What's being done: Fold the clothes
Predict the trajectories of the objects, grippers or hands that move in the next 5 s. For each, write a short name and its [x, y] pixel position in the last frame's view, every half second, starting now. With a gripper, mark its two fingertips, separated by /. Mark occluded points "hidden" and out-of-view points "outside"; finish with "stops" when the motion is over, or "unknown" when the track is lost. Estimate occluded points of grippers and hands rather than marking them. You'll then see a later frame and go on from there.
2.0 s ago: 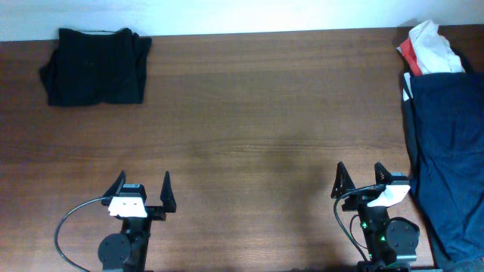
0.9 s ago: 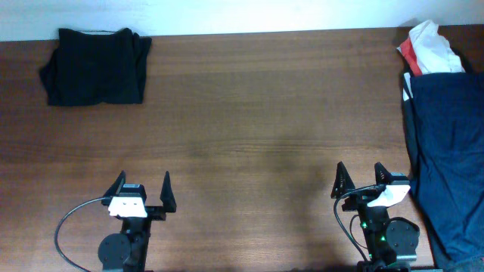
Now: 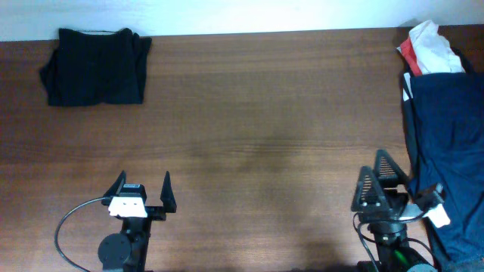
navy blue shorts: [452, 163] [452, 163] [452, 163] [452, 163] [452, 163] [452, 163] [452, 163] [452, 162] [448, 154] [403, 132] [276, 148]
robot's right gripper: [367, 165]/[382, 150] [388, 59]/[442, 62] [406, 81]/[450, 80] [400, 95]/[437, 98] [411, 97]/[439, 105] [412, 94]/[434, 101] [412, 94]/[434, 101] [423, 101]/[429, 103] [449, 84]/[449, 84] [361, 52]/[361, 52] [192, 123]/[210, 113]

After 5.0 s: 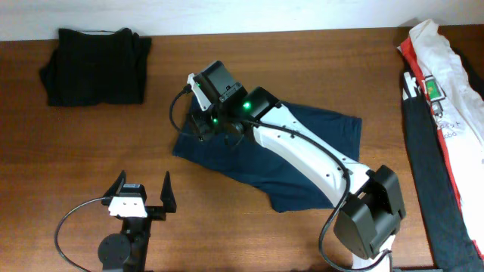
navy blue shorts: [276, 148] [276, 148] [276, 148] [276, 148] [276, 148] [264, 147] [244, 145] [223, 143] [213, 147] [205, 152] [203, 153]
robot's left gripper: [125, 168]/[165, 169] [124, 168]/[164, 168] [110, 167]/[152, 162] [123, 119]/[165, 121] [155, 99]/[187, 99] [174, 125]/[199, 120] [197, 124]/[200, 123] [142, 128]/[142, 128] [163, 85]/[163, 85] [132, 125]/[151, 120] [101, 149]/[135, 130]
robot's right gripper: [192, 123]/[210, 113] [324, 76]/[363, 82] [355, 71]/[394, 81] [355, 66]/[394, 77] [349, 80]/[386, 91] [345, 80]/[383, 91] [345, 80]/[383, 91] [337, 82]/[372, 94] [292, 102]/[325, 107] stops

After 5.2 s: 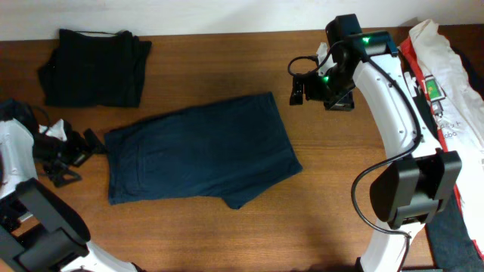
navy blue shorts: [203, 153] [197, 154] [190, 156] [206, 153] [227, 150] [234, 143] [237, 137] [222, 136] [203, 119] [206, 120] [217, 127]
robot's left gripper: [82, 168]/[109, 144] [103, 167]/[126, 152] [128, 161]/[128, 161] [122, 104]/[122, 104] [216, 107]/[216, 107] [143, 98]/[143, 98] [218, 93]/[219, 93] [175, 92]/[175, 92] [157, 76]/[157, 76] [172, 75]/[172, 75] [233, 92]/[233, 92]
robot's right gripper: [291, 103]/[325, 108] [291, 100]/[325, 105] [290, 98]/[324, 103] [287, 100]/[315, 104] [282, 96]/[312, 99] [286, 102]/[308, 105] [274, 109]/[294, 111] [322, 103]/[353, 116] stops

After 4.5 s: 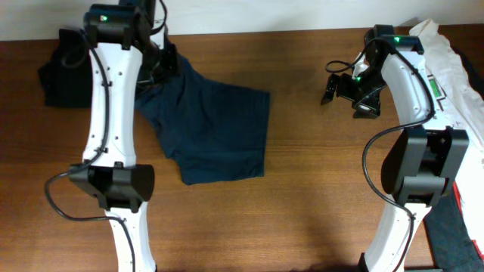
navy blue shorts: [206, 120] [217, 127] [229, 134] [202, 140] [216, 139] [222, 138] [222, 138] [222, 138] [222, 138] [223, 138] [233, 134]
robot's left gripper: [172, 75]/[172, 75] [233, 92]/[233, 92] [188, 97]/[188, 97] [151, 100]/[151, 100] [210, 97]/[215, 97] [214, 95]/[237, 96] [120, 92]/[154, 75] [120, 93]/[154, 76] [118, 91]/[152, 74] stops
robot's right gripper: [322, 103]/[353, 116] [322, 103]/[353, 116] [322, 103]/[353, 116] [322, 102]/[353, 115] [318, 101]/[348, 115] [308, 96]/[334, 113] [262, 106]/[293, 112] [231, 125]/[260, 126] [243, 109]/[271, 111] [225, 132]/[253, 128] [244, 114]/[244, 114]

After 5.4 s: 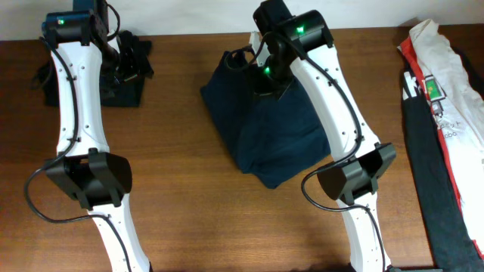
navy blue shorts: [268, 118] [277, 105] [283, 115] [293, 128] [296, 131] [296, 132] [295, 132] [294, 132] [283, 136] [267, 144] [263, 146]
robot's left gripper: [118, 89]/[152, 72] [118, 90]/[152, 73] [118, 90]/[152, 73] [118, 90]/[152, 73] [118, 90]/[152, 73] [190, 86]/[217, 82] [183, 87]/[217, 83] [183, 84]/[217, 80] [168, 86]/[202, 80] [102, 96]/[134, 80] [147, 115]/[178, 101]
robot's right gripper: [257, 95]/[257, 95] [250, 81]/[250, 81] [293, 85]/[293, 85] [312, 102]/[315, 103] [323, 99]/[363, 108] [331, 107]/[369, 118] [335, 108]/[369, 119] [343, 117]/[343, 117] [278, 120]/[278, 119] [200, 146]/[224, 133] [326, 84]/[363, 94]

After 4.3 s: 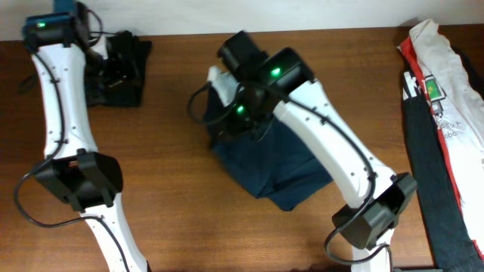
navy blue shorts: [269, 144] [265, 145] [260, 147] [256, 149] [257, 149] [249, 149] [222, 150] [201, 151] [211, 147] [261, 126] [264, 125]
robot's left gripper: [111, 94]/[143, 79] [115, 94]/[145, 78] [155, 139]/[185, 128] [165, 142]/[192, 138] [178, 149]/[184, 148] [163, 146]/[163, 146] [116, 141]/[116, 141] [116, 141]/[116, 141] [116, 141]/[116, 141] [102, 140]/[119, 132] [217, 97]/[217, 97]
robot's right gripper: [215, 136]/[225, 132] [297, 83]/[337, 84] [325, 85]/[362, 95] [325, 83]/[361, 93] [325, 83]/[361, 93] [325, 81]/[361, 91] [287, 96]/[321, 99] [257, 128]/[285, 124] [268, 133]/[269, 133] [318, 106]/[346, 110] [312, 111]/[314, 112]

